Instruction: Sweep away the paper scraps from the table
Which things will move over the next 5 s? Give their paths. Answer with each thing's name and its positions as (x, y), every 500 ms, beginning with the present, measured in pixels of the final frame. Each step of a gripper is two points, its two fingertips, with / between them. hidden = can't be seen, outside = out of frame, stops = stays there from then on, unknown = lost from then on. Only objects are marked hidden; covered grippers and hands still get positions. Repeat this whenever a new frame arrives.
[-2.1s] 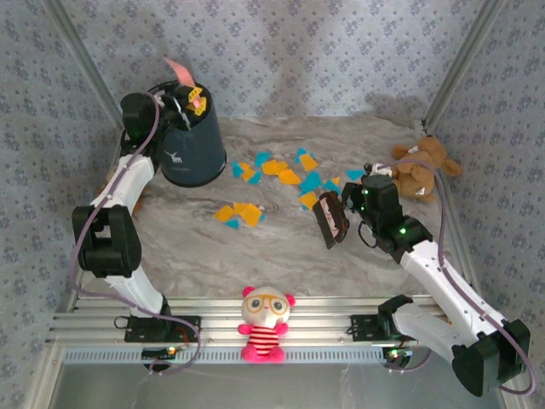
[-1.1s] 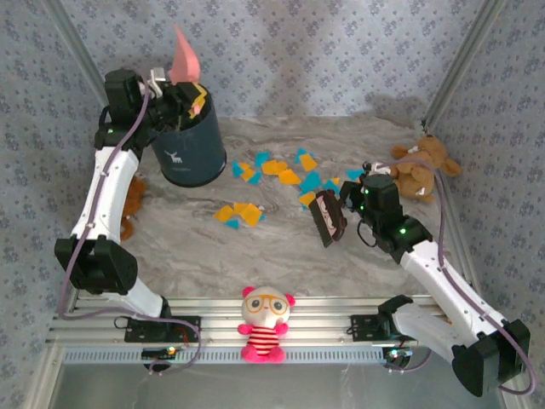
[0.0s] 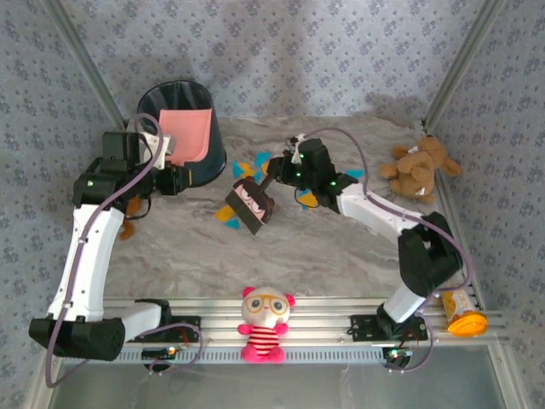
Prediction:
pink dustpan: (184, 139) (183, 145) (190, 152) (205, 158) (218, 162) (227, 168) (235, 175) (242, 183) (253, 209) (258, 229) (260, 231)
brown hand brush: (252, 202) (239, 210) (259, 209) (287, 210) (303, 202) (312, 193) (316, 201) (321, 210) (331, 205) (348, 215) (348, 220)
orange paper scrap: hidden (253, 215) (270, 217) (297, 221) (308, 222) (309, 223) (310, 225) stops
orange paper scrap: (224, 213) hidden hidden hidden hidden (292, 210) (294, 212) stops
blue paper scrap: (232, 223) hidden hidden hidden hidden (295, 222) (296, 225) stops
robot's left gripper: (181, 177)/(188, 177) (178, 183)/(186, 184) (183, 188)/(190, 189) (194, 193)/(200, 194) (202, 196)/(209, 199) (208, 200)/(214, 203) (216, 208)/(222, 212) (217, 209)/(223, 213) (225, 226)/(229, 232) (224, 240)/(227, 246) (228, 235)/(230, 241)
robot's right gripper: (268, 166)/(273, 168) (248, 176)/(253, 178) (276, 177)/(281, 180) (309, 179)/(315, 182) (314, 175)/(320, 178) (338, 163)/(343, 166) (343, 179)/(348, 184) (349, 185)/(354, 190) (352, 174)/(357, 178) (362, 186)/(369, 188) (354, 188)/(362, 190)

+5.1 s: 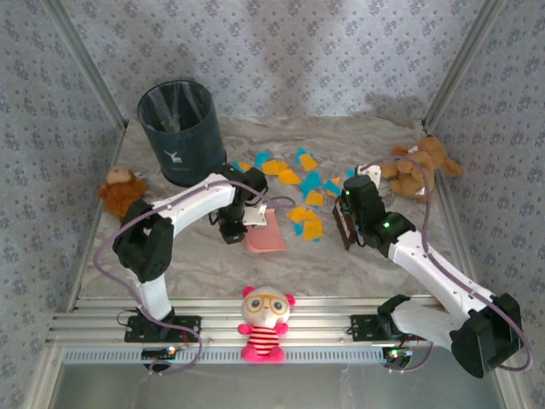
pink dustpan: (261, 230) (261, 232) (266, 230) (269, 229) (270, 229) (272, 230) (272, 230) (272, 231) (272, 231) (272, 232) (272, 228)
brown hand brush: (347, 221) (335, 219) (323, 216) (312, 216) (305, 216) (301, 214) (300, 215) (298, 216) (296, 217) (293, 217) (310, 211)
orange paper scrap: (312, 228) (312, 228) (306, 229) (295, 229) (287, 231) (281, 234) (281, 235) (280, 235) (278, 235) (272, 234) (269, 229)
orange paper scrap: (296, 214) (296, 214) (291, 214) (286, 214) (282, 216) (278, 219) (278, 219) (278, 220) (276, 220) (272, 221) (273, 216)
robot's left gripper: (229, 234)/(231, 241) (231, 234)/(233, 240) (236, 233)/(238, 239) (238, 232)/(240, 238) (239, 232)/(241, 238) (239, 235)/(241, 241) stops
robot's right gripper: (352, 189)/(359, 190) (339, 188)/(346, 189) (330, 185)/(337, 186) (320, 184)/(327, 185) (313, 186)/(320, 187) (315, 182)/(322, 183) (326, 186)/(333, 188) (316, 187)/(323, 189) (308, 186)/(314, 188) (308, 185)/(314, 186) (324, 181)/(331, 183)

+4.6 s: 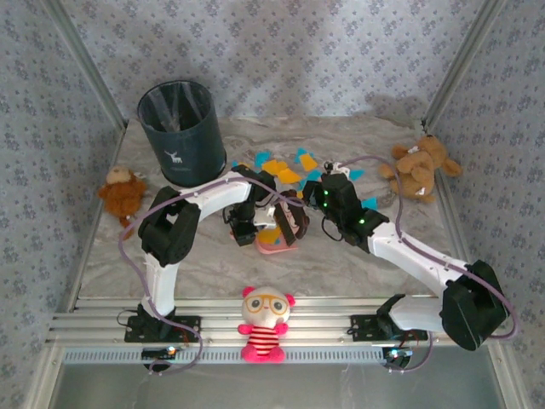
pink dustpan: (272, 233) (272, 227) (268, 193) (265, 158) (252, 129) (224, 106) (204, 89) (198, 81) (194, 76) (193, 74) (189, 74)
brown hand brush: (293, 216) (314, 210) (320, 212) (327, 214) stops
orange paper scrap: (271, 233) (268, 228) (264, 196) (260, 163) (247, 134) (219, 112) (200, 97) (194, 92) (189, 87) (181, 118) hidden
orange paper scrap: (272, 222) (273, 215) (266, 180) (258, 146) (242, 119) (213, 102) (196, 92) hidden hidden hidden hidden
robot's left gripper: (239, 239)/(242, 245) (241, 235)/(243, 241) (245, 219)/(249, 224) (244, 191)/(250, 195) (240, 159)/(246, 161) (223, 140)/(228, 139) (207, 123)/(212, 119) (208, 109)/(210, 104) (209, 107)/(209, 100) (210, 101)/(208, 94) (207, 95)/(204, 88)
robot's right gripper: (308, 185)/(314, 186) (331, 181)/(338, 183) (352, 183)/(358, 186) (349, 185)/(356, 187) stops

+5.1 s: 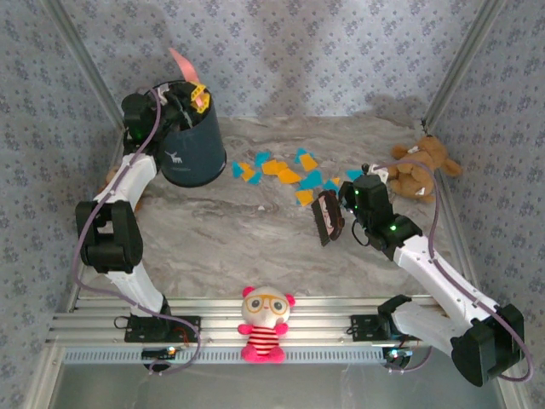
pink dustpan: (188, 74) (188, 76) (191, 83) (208, 116) (226, 148) (225, 146) (223, 146) (224, 148) (225, 149) stops
brown hand brush: (330, 216) (325, 213) (317, 208) (295, 190) (273, 173) (259, 159) (260, 157) (267, 164) (280, 182) (285, 187) (283, 178)
blue paper scrap: (237, 170) (237, 170) (237, 170) (237, 170) (237, 170) (237, 170) (237, 170) (242, 173) (254, 191) (261, 204) (262, 207)
orange paper scrap: (246, 171) (246, 171) (246, 171) (246, 171) (246, 171) hidden hidden (251, 177) (263, 195) (271, 209) (272, 211)
blue paper scrap: (255, 178) (255, 178) (255, 178) (255, 178) (255, 178) (255, 178) (255, 178) (258, 183) (271, 203) (280, 216) (282, 218)
blue paper scrap: (261, 158) (261, 158) (261, 158) (261, 158) (261, 158) hidden hidden hidden (272, 175) (272, 176) hidden
robot's left gripper: (207, 94)/(204, 87) (209, 106)/(207, 99) (206, 118)/(210, 113) (210, 156)/(217, 155) (211, 181)/(217, 184) (209, 179)/(216, 182) (208, 179)/(214, 181) (208, 180)/(215, 183) stops
robot's right gripper: (346, 186)/(353, 188) (345, 186)/(352, 189) (337, 181)/(343, 184) (320, 173)/(326, 176) (298, 144)/(302, 148) (284, 133)/(287, 138) (286, 134)/(289, 139) (294, 141)/(297, 146) (307, 157)/(311, 162) (313, 166)/(317, 170) (308, 149)/(312, 154)

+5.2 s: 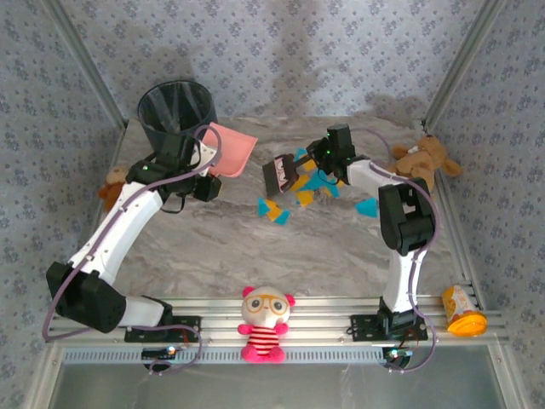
pink dustpan: (227, 154) (231, 160) (235, 165) (238, 182) (237, 211) (233, 228) (232, 236) (235, 232) (239, 228) (244, 226) (248, 225)
brown hand brush: (283, 174) (288, 184) (293, 194) (297, 199) (302, 195) (312, 198) (310, 202) (308, 207) (303, 210) (293, 210) (282, 212)
blue paper scrap: (262, 207) (262, 209) (262, 212) (262, 213) (262, 213) (262, 213) (262, 213) (262, 213) (262, 213) (258, 215) (252, 214)
orange paper scrap: (272, 211) (272, 214) (272, 217) (272, 218) (272, 218) (272, 218) (272, 218) (272, 218) (272, 218) (268, 220) (261, 222)
blue paper scrap: (282, 218) (282, 220) (281, 223) (281, 224) (281, 224) (281, 224) (281, 224) (281, 224) (281, 224) (278, 225) (271, 227)
blue paper scrap: hidden hidden hidden hidden (285, 206) (286, 206) (286, 206) (286, 206) (282, 206) (272, 207) (266, 209)
robot's left gripper: (210, 185)/(216, 188) (210, 187)/(217, 189) (213, 192)/(219, 195) (214, 204)/(219, 208) (205, 230)/(209, 236) (200, 240)/(203, 246) (200, 247)/(203, 253) (204, 242)/(207, 248) (209, 236)/(211, 242) (213, 235)/(216, 240) (217, 234)/(220, 239)
robot's right gripper: (310, 149)/(313, 154) (318, 160)/(321, 165) (324, 176)/(327, 181) (319, 171)/(323, 175) (319, 162)/(326, 164) (317, 165)/(324, 165) (311, 174)/(318, 173) (309, 179)/(316, 179) (303, 181)/(311, 180) (294, 180)/(302, 180) (285, 182)/(292, 182)

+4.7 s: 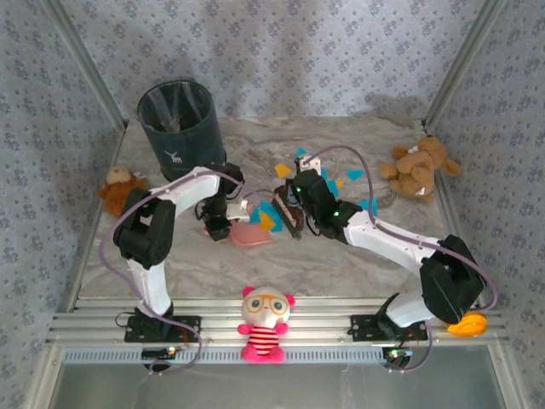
brown hand brush: (289, 210) (278, 213) (290, 210) (301, 209) (299, 207) (292, 204) (286, 205) (287, 202) (288, 198) (280, 203) (274, 209)
orange paper scrap: (266, 222) (257, 222) stops
blue paper scrap: (276, 226) (267, 228) (267, 228) (267, 228) (267, 226) (267, 224) (267, 224) (266, 224) (266, 224) (264, 224) (261, 225)
orange paper scrap: hidden hidden (276, 199) (276, 199) (275, 199) (273, 199) (268, 201) (266, 203) (266, 203) (261, 203) (257, 206)
robot's right gripper: (291, 180)/(298, 180) (282, 183)/(289, 183) (296, 179)/(303, 180) (306, 181)/(314, 181) (300, 174)/(307, 174) (291, 172)/(298, 172) (281, 178)/(288, 177) (292, 171)/(299, 171) (286, 165)/(293, 165) (277, 170)/(284, 169) (275, 177)/(281, 176)

